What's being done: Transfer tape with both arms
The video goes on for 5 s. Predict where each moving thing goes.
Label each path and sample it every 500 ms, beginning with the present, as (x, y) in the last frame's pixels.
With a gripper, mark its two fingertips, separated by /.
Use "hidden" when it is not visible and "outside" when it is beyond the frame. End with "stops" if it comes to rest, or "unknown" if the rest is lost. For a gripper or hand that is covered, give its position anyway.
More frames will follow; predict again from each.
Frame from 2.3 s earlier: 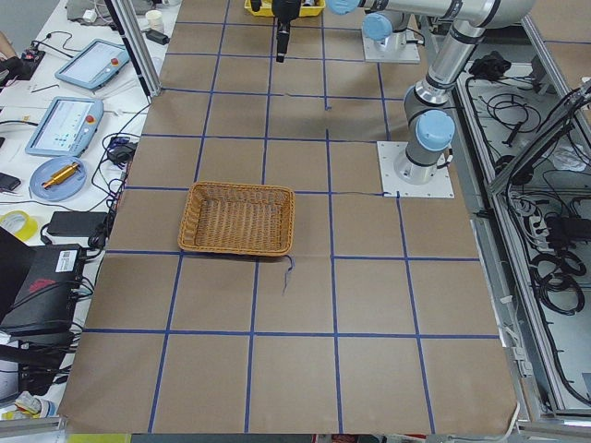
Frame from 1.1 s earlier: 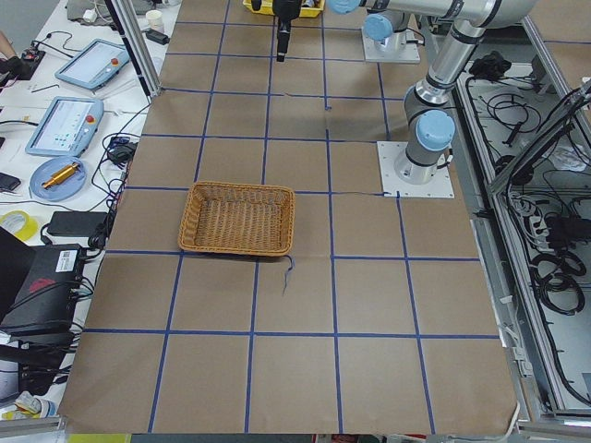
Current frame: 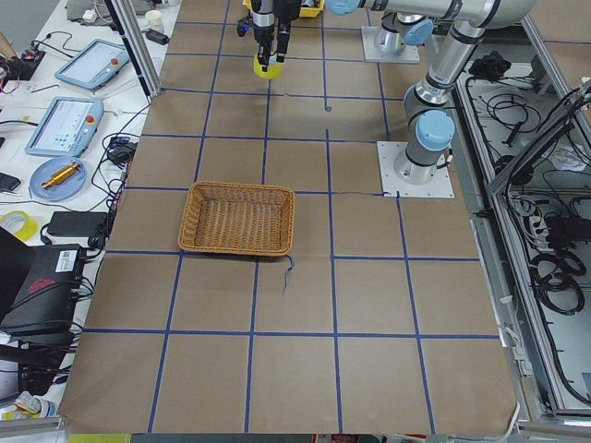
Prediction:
yellow tape roll: (268, 66) (282, 82) (288, 92) (287, 97) (288, 96) (285, 97) (270, 109) (256, 129) (247, 180) (240, 220) (239, 221)
robot's left gripper: (280, 62)/(281, 43) (279, 69)/(280, 50) (286, 107)/(283, 88) (302, 102)/(289, 87) (300, 99)/(286, 86) (298, 96)/(289, 88) (276, 101)/(275, 97) (252, 141)/(253, 137) (235, 200)/(238, 195) (232, 213)/(238, 200) (227, 126)/(236, 108)
robot's right gripper: (266, 70)/(267, 68) (284, 92)/(285, 89) (283, 88)/(286, 81) (264, 55)/(271, 44) (266, 12)/(272, 1) (275, 4)/outside (277, 4)/outside (277, 3)/outside outside stops

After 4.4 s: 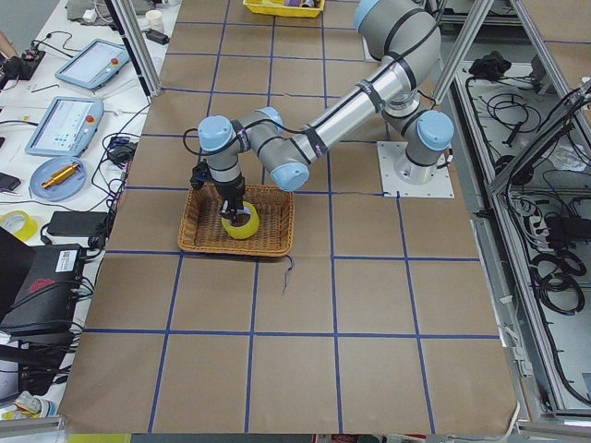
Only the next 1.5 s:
robot's left gripper: (237, 217)/(240, 211) (223, 150)/(233, 132) (258, 66)/(259, 50) (289, 58)/(290, 42)

